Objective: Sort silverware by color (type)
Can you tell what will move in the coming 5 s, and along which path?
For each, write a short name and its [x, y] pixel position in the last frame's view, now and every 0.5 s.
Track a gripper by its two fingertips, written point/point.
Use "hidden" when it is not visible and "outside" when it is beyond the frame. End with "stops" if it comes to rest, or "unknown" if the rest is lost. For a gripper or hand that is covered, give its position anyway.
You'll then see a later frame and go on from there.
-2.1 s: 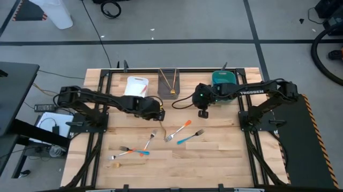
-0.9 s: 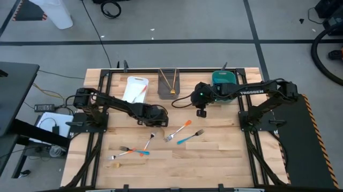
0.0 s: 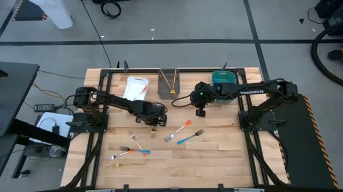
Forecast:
gold fork: [155, 126] [158, 121] [164, 109] [167, 97] [167, 89] [168, 82] [170, 82] stops
robot's left gripper: [156, 124]/[156, 124] [160, 123]/[160, 123] [164, 113]/[164, 113] [169, 91]/[169, 91] [164, 77]/[164, 77] [165, 80]/[165, 80] [168, 86]/[169, 87] [168, 88]/[170, 89] [168, 91]/[171, 93] [170, 113]/[172, 115] [176, 122]/[179, 126]
robot's right gripper: [191, 105]/[191, 103] [191, 105]/[191, 103] [191, 105]/[191, 103] [191, 105]/[192, 103] [193, 97]/[194, 95] stops

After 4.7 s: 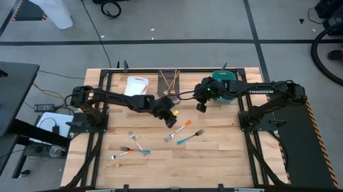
orange-handled fork: [178, 131] [178, 131] [178, 131] [178, 130] [174, 124] [164, 114] [151, 103] [139, 92] [136, 91] [135, 93] [135, 95]
robot's left gripper: [173, 117]/[175, 119] [178, 127]/[180, 131] [174, 131]/[176, 134] [174, 133]/[174, 133] [171, 125]/[171, 126] [163, 111]/[163, 112] [151, 99]/[152, 99] [140, 93]/[140, 93] [136, 92]/[136, 92] [133, 95]/[133, 96] [135, 96]/[137, 99]
robot's right gripper: [192, 98]/[193, 96] [194, 93]/[194, 91] [194, 92]/[194, 90] [193, 92]/[194, 90] [194, 91]/[194, 89] [193, 90]/[194, 88] stops

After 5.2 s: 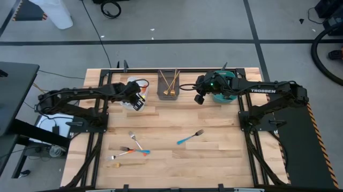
blue-handled fork: [190, 137] [190, 137] [190, 137] [190, 137] [190, 137] [190, 137] [190, 137] [191, 138] [192, 135] [198, 121] [207, 97]
robot's left gripper: [135, 96]/[138, 99] [138, 96]/[141, 99] [149, 95]/[151, 98] [155, 97]/[157, 99] [159, 95]/[159, 97] [157, 100]/[155, 101] [155, 101]/[152, 103] [154, 101]/[152, 102] [152, 98]/[149, 99] [153, 93]/[150, 94] [153, 91]/[150, 93]
robot's right gripper: [193, 87]/[193, 86] [191, 90]/[192, 88] [190, 94]/[191, 93] [187, 111]/[187, 110] [188, 127]/[188, 126] [189, 138]/[189, 136] [190, 139]/[190, 136] [193, 138]/[193, 136] [195, 136]/[195, 136] [199, 123]/[199, 123] [209, 99]/[209, 99]

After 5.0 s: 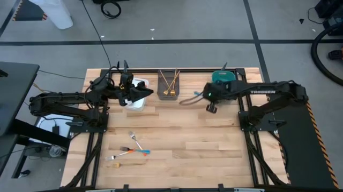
blue-handled fork: [207, 97] [220, 84] [221, 87] [221, 88] stops
robot's left gripper: [153, 91]/[150, 93] [153, 91]/[150, 92] [153, 91]/[150, 92] [155, 96]/[152, 98] [143, 128]/[144, 130] [133, 135]/[133, 138] [135, 142]/[135, 146] [138, 150]/[138, 154] [137, 152]/[137, 155] [139, 149]/[139, 152] [137, 151]/[136, 155]
robot's right gripper: [209, 99]/[209, 99] [220, 87]/[220, 87] [223, 86]/[223, 86] [222, 89]/[223, 88] [222, 87]/[224, 86] [219, 77]/[222, 75] [213, 76]/[216, 74] [211, 78]/[213, 75] stops

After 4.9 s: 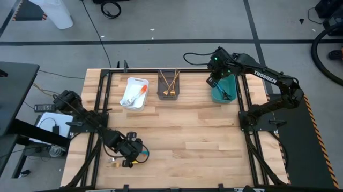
blue-handled fork: [134, 151] [134, 151] [136, 147] [147, 130] [159, 104] [167, 84] [174, 75] [177, 72] [177, 73] [180, 74] [192, 74]
robot's left gripper: [137, 151]/[137, 155] [137, 151]/[136, 154] [139, 149]/[139, 150] [149, 129]/[149, 129] [161, 103]/[161, 103] [165, 83]/[165, 83] [175, 74]/[175, 74] [176, 71]/[177, 71] [178, 72]/[178, 73] [177, 73]/[179, 75] [171, 80]/[174, 83]
robot's right gripper: [211, 77]/[213, 75] [211, 77]/[213, 75] [210, 78]/[212, 75] [199, 82]/[200, 79] [186, 81]/[188, 79] [178, 81]/[180, 77] [176, 82]/[179, 78] [175, 80]/[178, 76] [176, 79]/[176, 78] [177, 80]/[178, 80] [191, 79]/[191, 78]

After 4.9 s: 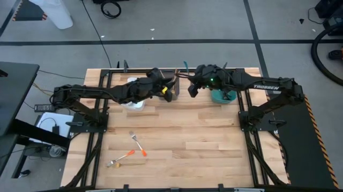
blue-handled fork: [189, 74] [202, 75] [215, 80] [219, 85] [220, 88] stops
robot's left gripper: [172, 79]/[175, 82] [170, 81]/[174, 84] [168, 79]/[171, 82] [169, 80]/[172, 83] [158, 104]/[160, 108] [153, 112]/[155, 115] [138, 127]/[140, 131] [131, 139]/[132, 143] [128, 147]/[129, 150] [121, 154]/[123, 157] [118, 158]/[120, 161]
robot's right gripper: [187, 78]/[188, 78] [202, 79]/[202, 79] [213, 85]/[213, 85] [223, 87]/[223, 87] [224, 90]/[226, 89] [222, 89]/[223, 88] [219, 87]/[221, 86] [211, 86]/[212, 84] [204, 90]/[205, 89] [199, 91]/[200, 89] [195, 88]/[196, 86]

